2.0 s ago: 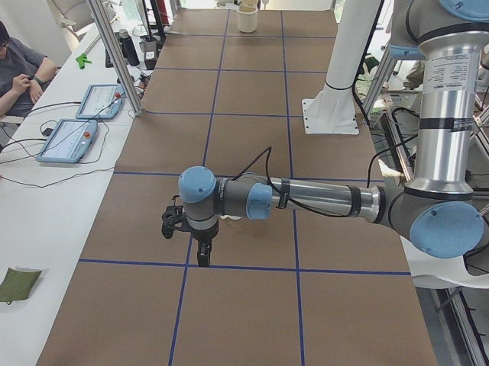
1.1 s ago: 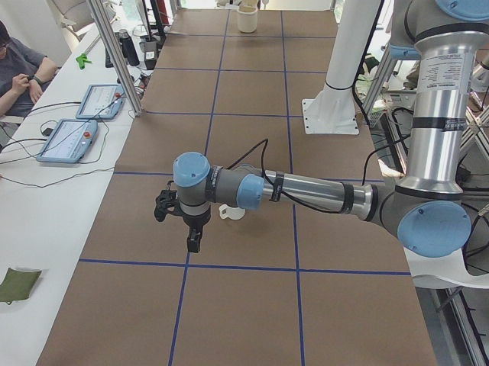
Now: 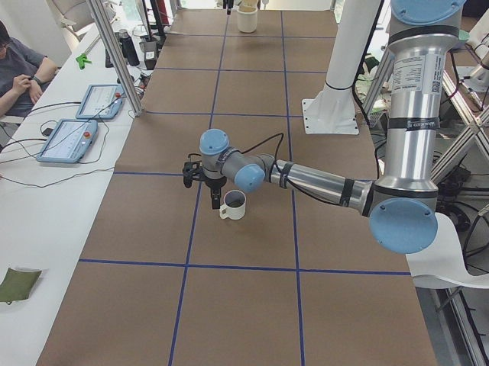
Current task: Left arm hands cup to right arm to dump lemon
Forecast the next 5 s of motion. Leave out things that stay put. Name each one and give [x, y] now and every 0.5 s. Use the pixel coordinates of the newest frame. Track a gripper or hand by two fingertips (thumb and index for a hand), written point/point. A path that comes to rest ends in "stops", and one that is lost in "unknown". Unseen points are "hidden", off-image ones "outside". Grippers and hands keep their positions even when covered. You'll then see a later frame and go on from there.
white mug: [234, 205] [234, 206] [233, 205] [223, 187] [213, 169] [204, 151] [200, 133] [196, 116] [194, 100] [200, 92] [205, 89]
robot's left gripper: [219, 210]/[219, 189] [230, 217]/[229, 197] [234, 217]/[234, 199] [234, 208]/[234, 207] [230, 185]/[230, 184] [199, 152]/[199, 152] [186, 126]/[186, 125] [194, 111]/[193, 110] [197, 100]/[197, 99] [203, 91]/[203, 91] [208, 89]/[208, 89]
robot's right gripper: [229, 17]/[226, 11] [229, 17]/[226, 12] [229, 17]/[225, 12] [229, 16]/[225, 11] [225, 16]/[221, 12] [211, 29]/[206, 23] [204, 45]/[196, 36] [212, 63]/[203, 55] [223, 75]/[212, 66] [228, 82]/[217, 72] [229, 84]/[218, 74]

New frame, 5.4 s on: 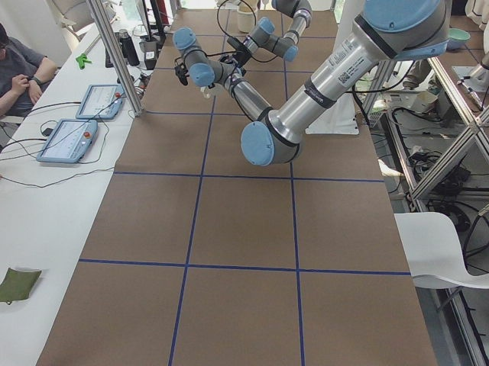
white mug: [209, 87] [213, 85] [215, 82] [217, 79] hidden hidden hidden [211, 32] [223, 9] [235, 2] [242, 1]
robot's left gripper: [214, 87]/[214, 86] [220, 85]/[219, 84] [222, 82]/[222, 81] [225, 81]/[224, 80] [228, 80]/[226, 76] [226, 83]/[221, 67] [214, 88]/[209, 72] [207, 93]/[201, 77] [202, 100]/[197, 84] [201, 106]/[197, 89] [200, 110]/[197, 94]
robot's right gripper: [228, 85]/[217, 74] [227, 85]/[217, 75] [227, 86]/[217, 75] [227, 86]/[217, 76] [226, 85]/[217, 76] [225, 84]/[216, 75] [213, 70]/[209, 63] [214, 45]/[212, 39] [228, 17]/[226, 15] [240, 7]/[239, 7] [250, 4]/[249, 8]

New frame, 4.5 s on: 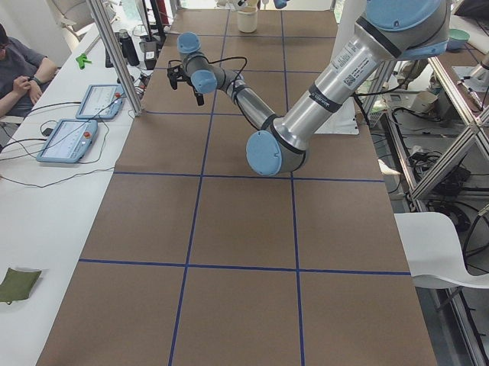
white mug: [235, 2] [241, 1] [246, 1] stops
robot's right gripper: [239, 7]/[238, 7] [249, 4]/[249, 8] [254, 2]/[256, 9] outside/[256, 7] outside/[254, 3] outside/[251, 1] outside outside stops

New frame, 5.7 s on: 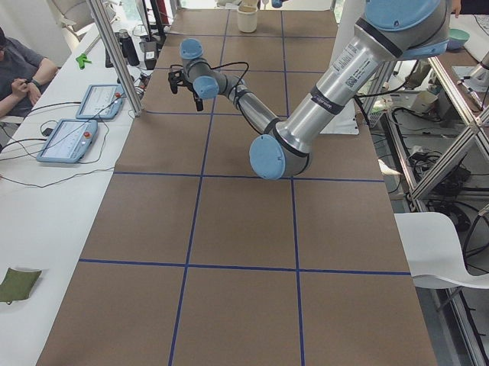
white mug: [246, 1] [229, 4] [212, 8] [195, 12] hidden hidden hidden hidden hidden hidden hidden
robot's left gripper: [200, 111]/[197, 94] [200, 113]/[197, 96] [198, 114]/[196, 97] [195, 114]/[193, 97] [194, 115]/[192, 98] [193, 114]/[191, 97] [193, 101]/[190, 84] [203, 87]/[198, 69] [208, 84]/[204, 67] [209, 83]/[205, 68] [211, 82]/[209, 71]
robot's right gripper: outside outside outside [198, 23]/[198, 20] [197, 62]/[196, 52] [203, 74]/[201, 61] [210, 80]/[207, 66] stops

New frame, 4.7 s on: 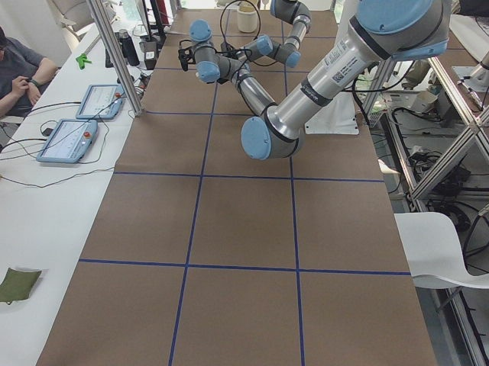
white mug: hidden hidden hidden [204, 73] [199, 70] [171, 74] [161, 94] [152, 115] [168, 147] [192, 169] [217, 190]
robot's left gripper: [210, 82]/[207, 69] [212, 81]/[210, 74] [211, 80]/[210, 77] [210, 78]/[210, 77] [203, 73]/[202, 73] [178, 79]/[178, 78] [162, 100]/[161, 100] [156, 127]/[156, 127] [175, 162]/[175, 161] [206, 194]/[206, 194] [222, 204]/[222, 204]
robot's right gripper: [211, 82]/[208, 68] [211, 82]/[209, 68] [211, 82]/[209, 68] [213, 83]/[210, 68] [213, 84]/[210, 69] [213, 83]/[210, 68] [207, 76]/[203, 62] [197, 57]/[193, 47] [208, 35]/[205, 27] [226, 26]/[222, 17] [238, 22]/[234, 14]

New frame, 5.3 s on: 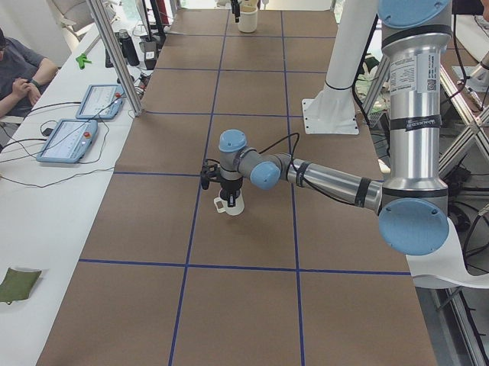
human hand on the left: [28, 81]/[29, 88] [28, 81]/[29, 88] [28, 81]/[30, 88] [28, 81]/[31, 88] [32, 79]/[35, 85] [34, 80]/[38, 86] [36, 81]/[40, 87] [37, 82]/[42, 89] outside outside outside
robot's left gripper: [230, 206]/[230, 205] [235, 209]/[236, 206] [233, 207]/[234, 191] [205, 201]/[213, 183] [188, 235]/[200, 213] [193, 258]/[203, 234] [195, 256]/[204, 230] stops
robot's right gripper: [238, 23]/[235, 15] [239, 25]/[236, 17] [238, 24]/[235, 17] [236, 18]/[234, 10] [236, 9]/[235, 1] [238, 6]/outside [238, 10]/[238, 4] [241, 12]/[242, 7] [243, 9]/[244, 5] stops

